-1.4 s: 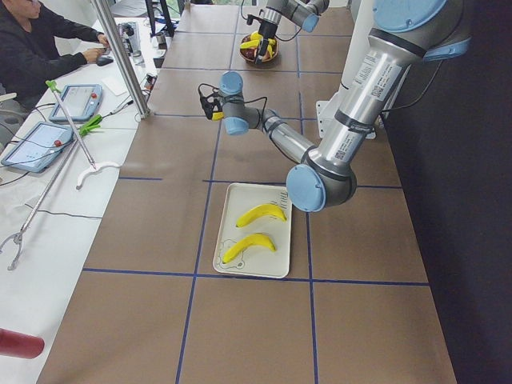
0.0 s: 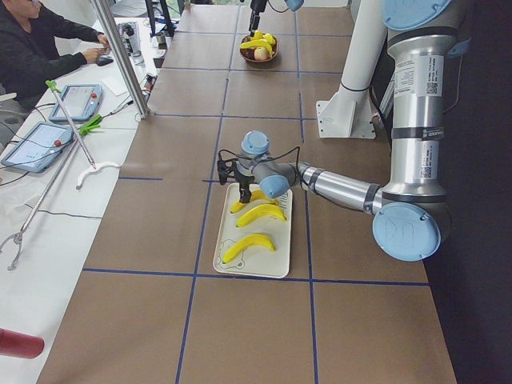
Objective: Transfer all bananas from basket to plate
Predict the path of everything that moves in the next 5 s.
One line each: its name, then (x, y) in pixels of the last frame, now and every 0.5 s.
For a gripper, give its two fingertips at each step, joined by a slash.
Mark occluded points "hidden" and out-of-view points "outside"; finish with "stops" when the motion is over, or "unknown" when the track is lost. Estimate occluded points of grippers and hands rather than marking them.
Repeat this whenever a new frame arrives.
yellow banana: (257, 45) (257, 45) (257, 45) (257, 45) (257, 45) (257, 45) (253, 45) (249, 45) (249, 51) (254, 62) (259, 73)
robot's left gripper: (241, 201)/(238, 181) (245, 188)/(242, 167) (243, 184)/(241, 163) (242, 181)/(239, 160) (241, 179)/(238, 158) (241, 179)/(238, 159) (241, 179)/(238, 159) (238, 172)/(236, 152) (235, 148)/(229, 129) (244, 116)/(237, 97) (249, 94)/(243, 74)
robot's right gripper: (250, 36)/(249, 31) (256, 32)/(255, 25) (255, 39)/(258, 33) (258, 45)/(261, 39) (259, 46)/(262, 41) (260, 46)/(261, 43) (258, 36)/(259, 34) (253, 35)/(253, 34) (251, 58)/(251, 57) (260, 75)/(259, 74) (264, 79)/(264, 77)

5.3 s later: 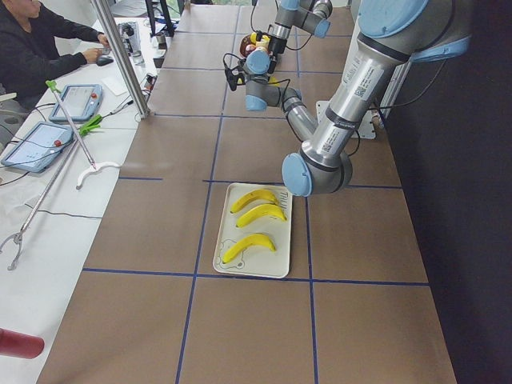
yellow banana: (262, 79) (262, 80) (262, 80) (255, 94) (240, 121) (245, 158) (254, 197) (263, 234) stops
robot's left gripper: (248, 90)/(241, 71) (252, 89)/(246, 71) (251, 84)/(248, 77) (249, 85)/(246, 79) (234, 119)/(231, 112) (235, 185)/(232, 177) (244, 213)/(242, 205) (244, 222)/(239, 202) (235, 227)/(230, 203) (224, 248)/(226, 223) (230, 278)/(235, 250)
robot's right gripper: (265, 80)/(264, 78) (265, 80)/(264, 78) (265, 80)/(265, 78) (266, 75)/(265, 72) (262, 59)/(262, 57) (251, 43)/(253, 41) (245, 32)/(246, 28) (240, 19)/(238, 11) (237, 2)/outside outside outside

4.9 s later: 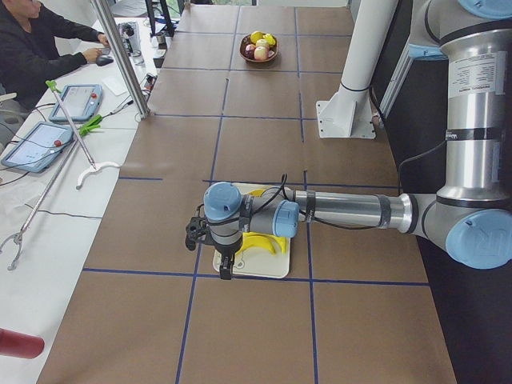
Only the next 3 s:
robot's left gripper: (228, 272)/(233, 245) (233, 284)/(237, 255) stops

